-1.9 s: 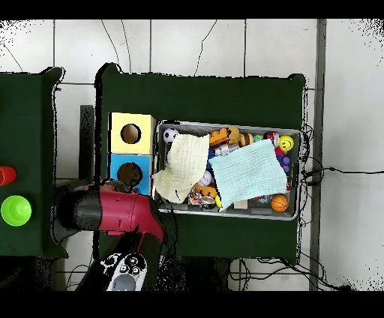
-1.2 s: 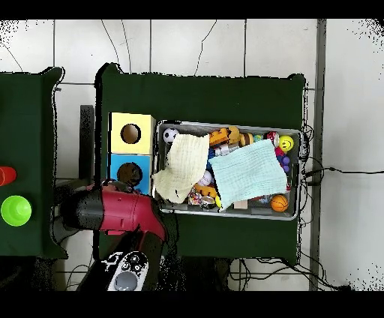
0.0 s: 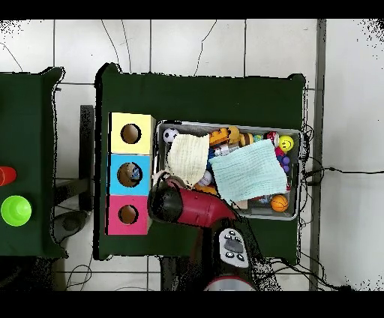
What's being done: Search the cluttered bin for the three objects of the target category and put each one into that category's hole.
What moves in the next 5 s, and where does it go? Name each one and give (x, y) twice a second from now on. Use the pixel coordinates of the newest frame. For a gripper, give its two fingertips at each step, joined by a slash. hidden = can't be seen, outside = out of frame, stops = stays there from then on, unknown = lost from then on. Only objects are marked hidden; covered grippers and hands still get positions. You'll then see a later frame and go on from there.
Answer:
gripper: (174, 177)/(184, 183) (165, 183)/(175, 188) (167, 183)/(177, 187) (168, 186)/(178, 189) (171, 190)/(182, 194) (176, 200)/(187, 204) (189, 198)/(201, 204) (208, 200)/(219, 205) (213, 201)/(224, 204) (214, 197)/(225, 200) (216, 186)/(226, 189)

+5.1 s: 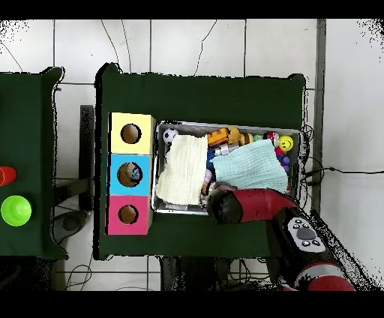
cream cloth: (183, 170) (183, 170) (183, 170) (183, 170) (183, 170) (182, 170) (182, 169) (180, 167) (176, 163) stops
gripper: (216, 183)/(227, 185) (219, 184)/(219, 184) (219, 184)/(219, 184) (219, 184)/(219, 184) (217, 182)/(217, 182) (214, 184)/(214, 184) (211, 182)/(211, 182) (200, 178)/(200, 178) (185, 177)/(185, 177) (174, 176)/(178, 177) (170, 176)/(181, 179)

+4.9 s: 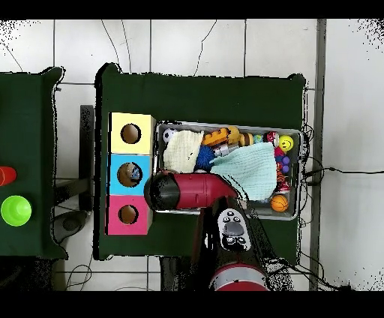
gripper: (170, 175)/(181, 178) (170, 177)/(181, 180) (175, 177)/(184, 179) (188, 177)/(188, 177) (190, 176)/(197, 178) (190, 174)/(200, 179) (194, 172)/(205, 177) (220, 173)/(230, 178) (240, 177)/(250, 183) (237, 178)/(247, 183) (233, 177)/(243, 182)

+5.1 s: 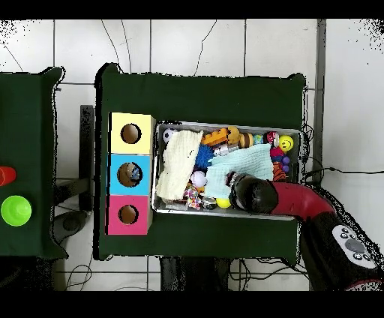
light blue cloth: (240, 173) (238, 173) (238, 173) (235, 174) (231, 175) (225, 175) (213, 172) (199, 169) (191, 169) (194, 170) (196, 175)
gripper: (233, 177)/(242, 181) (235, 180)/(235, 180) (235, 180)/(235, 180) (229, 179)/(229, 179) (219, 183)/(219, 183) (210, 183)/(210, 183) (196, 180)/(196, 180) (179, 179)/(179, 179) (177, 179)/(177, 179) (182, 177)/(182, 177) (177, 187)/(188, 190)

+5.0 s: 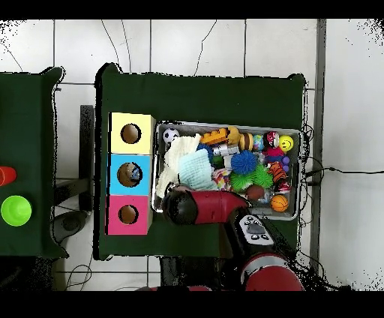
wooden cube: hidden hidden (240, 202) (240, 202) hidden hidden hidden hidden hidden (254, 196) (253, 196)
brown toy football: (255, 193) (255, 193) (255, 193) (255, 193) (255, 193) (255, 193) (261, 192) (269, 190) hidden hidden hidden
gripper: (177, 186)/(188, 189) (179, 188)/(189, 191) (190, 193)/(201, 197) (206, 204)/(218, 210) (218, 198)/(229, 204) (227, 197)/(238, 202) (240, 200)/(250, 205) (250, 194)/(260, 199) (252, 193)/(262, 197) (252, 193)/(262, 197) (251, 190)/(261, 194)

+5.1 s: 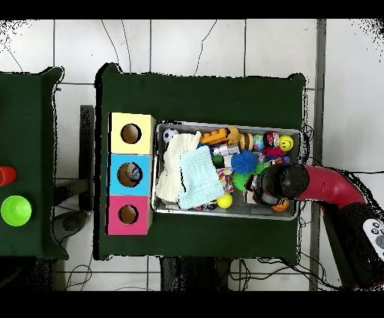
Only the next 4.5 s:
gripper: (251, 188)/(261, 191) (247, 175)/(258, 179) (240, 166)/(252, 170) (245, 149)/(256, 152) (253, 133)/(264, 136) (255, 128)/(265, 131) stops

